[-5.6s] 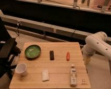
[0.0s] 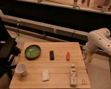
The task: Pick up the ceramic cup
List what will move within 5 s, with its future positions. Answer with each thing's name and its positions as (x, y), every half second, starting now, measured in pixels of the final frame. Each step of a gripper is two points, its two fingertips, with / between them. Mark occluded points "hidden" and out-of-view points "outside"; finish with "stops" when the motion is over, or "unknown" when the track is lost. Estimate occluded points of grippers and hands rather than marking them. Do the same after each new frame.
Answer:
robot's right gripper: (88, 64)/(84, 51) (89, 64)/(84, 51) (89, 63)/(84, 51) (89, 63)/(85, 51) (90, 63)/(85, 51) (90, 63)/(85, 50) (91, 62)/(85, 50) (91, 62)/(85, 50) (83, 62)/(74, 51) (74, 63)/(62, 53) (72, 62)/(60, 53)

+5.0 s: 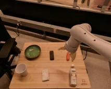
robot's right gripper: (72, 62)/(60, 53) (69, 62)/(57, 53) (67, 62)/(54, 53) (65, 62)/(53, 54) (63, 61)/(50, 54) (60, 61)/(47, 54) (57, 61)/(44, 55) (54, 61)/(40, 56) (50, 61)/(36, 56) (47, 61)/(34, 57) (45, 62)/(32, 58)

